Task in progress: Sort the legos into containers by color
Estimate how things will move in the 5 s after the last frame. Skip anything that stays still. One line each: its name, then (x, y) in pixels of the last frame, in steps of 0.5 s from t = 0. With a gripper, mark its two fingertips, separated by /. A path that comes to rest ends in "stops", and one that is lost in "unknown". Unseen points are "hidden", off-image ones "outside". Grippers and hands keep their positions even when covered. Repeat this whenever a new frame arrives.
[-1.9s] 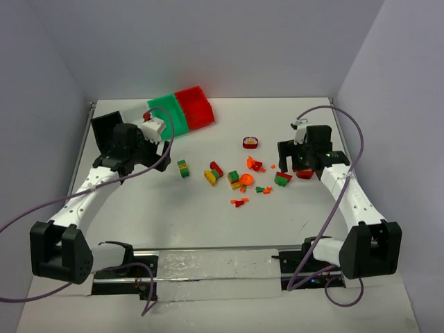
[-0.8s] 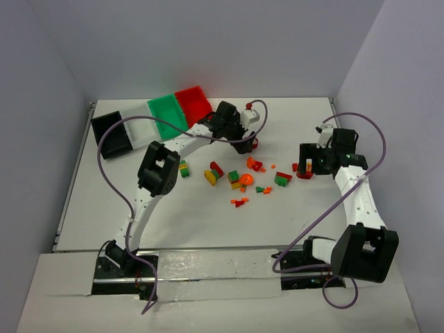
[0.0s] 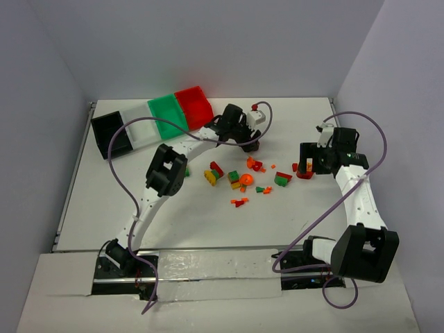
red oval lego with printed face: (250, 143) (249, 145) (235, 142) hidden hidden (197, 116) stops
robot's left gripper: (251, 139)/(258, 149) (250, 142)/(256, 150) (234, 142)/(240, 149) (197, 103)/(207, 109) (191, 98)/(201, 103) (188, 95)/(202, 102) (182, 91)/(197, 98) (181, 107)/(196, 113) (180, 108)/(196, 114) (179, 110)/(195, 116) (181, 112)/(196, 119)
robot's right gripper: (299, 168)/(322, 168) (300, 167)/(323, 166) (299, 166)/(322, 166) (299, 165)/(321, 165) (300, 166)/(323, 165) (310, 179)/(334, 173) (304, 180)/(327, 180) (298, 178)/(320, 180) (297, 172)/(318, 174) stops

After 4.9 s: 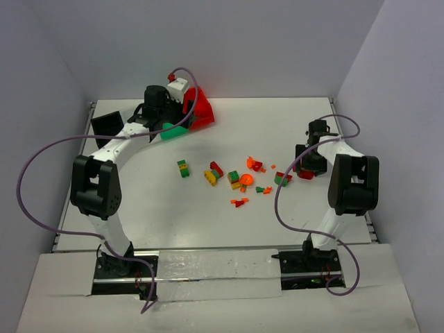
red lego brick: (306, 174) (312, 165) (269, 157) (244, 159) (227, 160) (222, 159) (218, 155) (217, 156) stops
yellow rounded lego with orange print: (306, 167) hidden (268, 151) hidden hidden hidden (212, 150) (211, 150) (210, 150) (210, 150) (197, 136)
robot's left gripper: (180, 112)/(195, 118) (193, 123)/(204, 128) (207, 137)/(215, 139) (223, 155)/(230, 156) (228, 159)/(233, 160) (226, 162)/(228, 161) (211, 152)/(212, 152) (209, 151)/(209, 152) (209, 150)/(209, 152) (209, 151)/(209, 152) (204, 147)/(203, 148)
robot's right gripper: (299, 174)/(315, 175) (303, 167)/(320, 166) (262, 158)/(277, 148) (237, 170)/(248, 156) (231, 171)/(242, 156) (229, 173)/(243, 153) (230, 165)/(244, 152) (218, 153)/(224, 148) (216, 153)/(222, 149) (216, 154)/(218, 151) (216, 156)/(217, 154)

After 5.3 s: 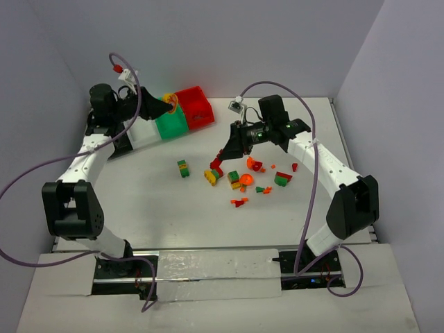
red lego brick: (218, 160) (222, 133) hidden hidden hidden (192, 108) stops
yellow rounded lego with orange print: (170, 103) (162, 109) hidden hidden (142, 132) (146, 131) hidden hidden (147, 131) stops
robot's left gripper: (168, 104)/(172, 105) (158, 111)/(165, 111) (142, 118)/(149, 118) (134, 121)/(142, 121) (128, 124)/(146, 123) (131, 117)/(151, 115) (148, 116)/(166, 121) (168, 155)/(187, 155) (170, 169)/(188, 168) (176, 176)/(188, 176) (175, 171)/(186, 174)
robot's right gripper: (218, 158)/(221, 155) (221, 128)/(228, 125) (208, 101)/(216, 98) (192, 101)/(199, 97) (190, 94)/(198, 91) (184, 92)/(199, 87) (191, 95)/(211, 88) (244, 111)/(267, 108) (246, 118)/(268, 115) (246, 118)/(268, 115) (243, 121)/(265, 118)

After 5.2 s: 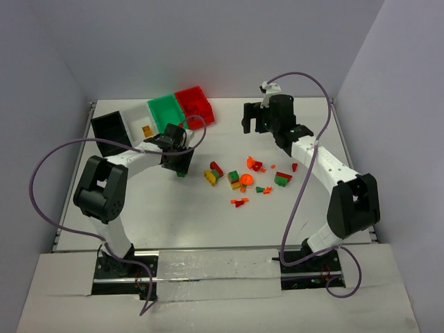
small green lego brick: hidden hidden (188, 161) (194, 153) (196, 155) (199, 155) (202, 143) (184, 119) hidden hidden (166, 110)
yellow lego brick: hidden hidden (186, 166) (191, 159) (193, 162) (192, 166) (182, 168) (161, 158) (152, 151) (152, 150) (157, 152)
green lego brick: (181, 173) (181, 173) (183, 170) (188, 164) (189, 166) (188, 169) (178, 171) (160, 162) (152, 156) (152, 156) (157, 157)
robot's left gripper: (175, 169)/(187, 172) (179, 170)/(186, 172) (178, 164)/(184, 168) (187, 159)/(192, 166) (190, 161)/(195, 168) (188, 163)/(192, 170) (177, 168)/(182, 174) (154, 160)/(160, 164) (148, 154)/(154, 156) (148, 152)/(153, 154) (154, 154)/(158, 156)
robot's right gripper: (243, 122)/(265, 118) (240, 125)/(261, 121) (223, 140)/(238, 138) (201, 157)/(212, 159) (196, 162)/(202, 163) (196, 162)/(200, 163) (203, 154)/(207, 155) (179, 104)/(186, 101) (167, 118)/(174, 115) (159, 117)/(175, 110) (182, 121)/(191, 116)

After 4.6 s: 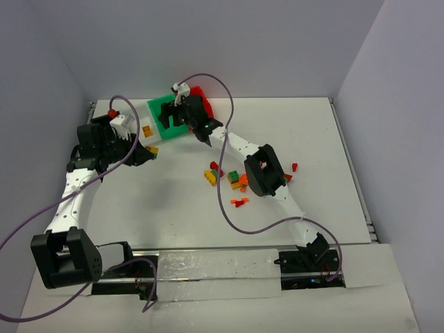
yellow lego brick: (152, 150) (158, 152) (163, 158) (166, 162) (167, 163) (173, 156) (203, 124) (211, 133) (199, 147) (191, 156) (190, 158)
green lego brick: (152, 155) (158, 158) (163, 164) (166, 168) (167, 170) (167, 170) (162, 148) hidden hidden hidden (170, 126)
robot's left gripper: (148, 152)/(153, 154) (154, 154)/(158, 156) (161, 160)/(163, 162) (163, 165)/(164, 167) (165, 166)/(166, 168) (164, 170)/(166, 173) (158, 134)/(165, 137) (160, 106)/(167, 108) (159, 108)/(173, 111) (176, 146)/(184, 143) (184, 161)/(188, 156)
robot's right gripper: (159, 118)/(174, 111) (183, 122)/(191, 117) (173, 150)/(177, 144) (165, 161)/(167, 153) (165, 167)/(166, 163) (171, 158)/(172, 154) (203, 127)/(207, 124) (211, 133)/(216, 130) (209, 135)/(214, 132) (188, 163)/(192, 155) (190, 162)/(194, 153)

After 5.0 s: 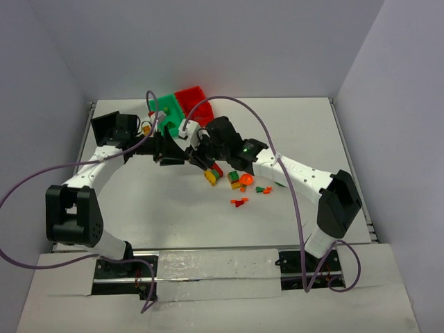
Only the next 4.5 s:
yellow lego brick: (190, 158) (185, 162) (184, 163) (155, 134) (137, 123) hidden (140, 123) stops
robot's left gripper: (185, 161)/(189, 156) (188, 160)/(190, 156) (188, 160)/(188, 158) (151, 128)/(155, 128) (131, 115)/(141, 115) (160, 128)/(173, 134) (200, 163)/(212, 176) (203, 164)/(216, 178) (204, 169)/(216, 183) (206, 171)/(215, 182)
robot's right gripper: (190, 162)/(194, 153) (185, 165)/(189, 156) (184, 166)/(189, 155) (200, 160)/(213, 144) (211, 156)/(226, 142) (223, 167)/(238, 156) (230, 162)/(245, 153) stops

